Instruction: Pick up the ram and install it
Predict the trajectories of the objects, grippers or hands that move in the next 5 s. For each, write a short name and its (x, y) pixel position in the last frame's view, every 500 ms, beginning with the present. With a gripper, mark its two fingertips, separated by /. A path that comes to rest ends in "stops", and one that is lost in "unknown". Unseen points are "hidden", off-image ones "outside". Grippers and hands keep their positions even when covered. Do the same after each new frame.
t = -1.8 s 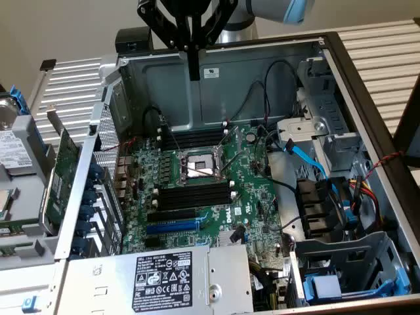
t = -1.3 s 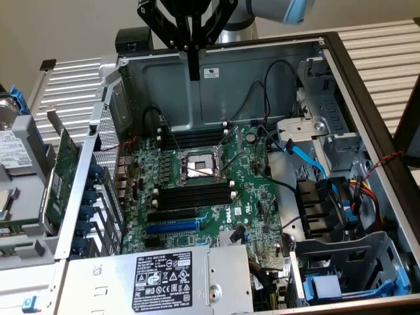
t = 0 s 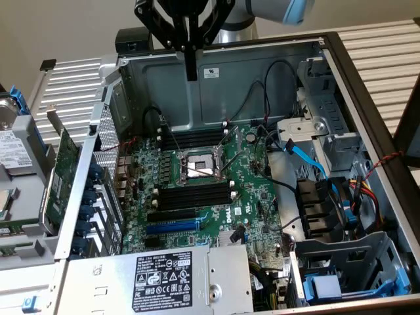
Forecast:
black two-finger gripper: (190, 81)/(195, 80) (180, 82)/(185, 81) (167, 84)/(172, 83) (152, 85)/(157, 85) (137, 87)/(142, 87) (122, 89)/(127, 89) (106, 91)/(111, 91) (90, 93)/(95, 93) (73, 95)/(79, 95) (57, 98)/(62, 97) (41, 100)/(46, 99)

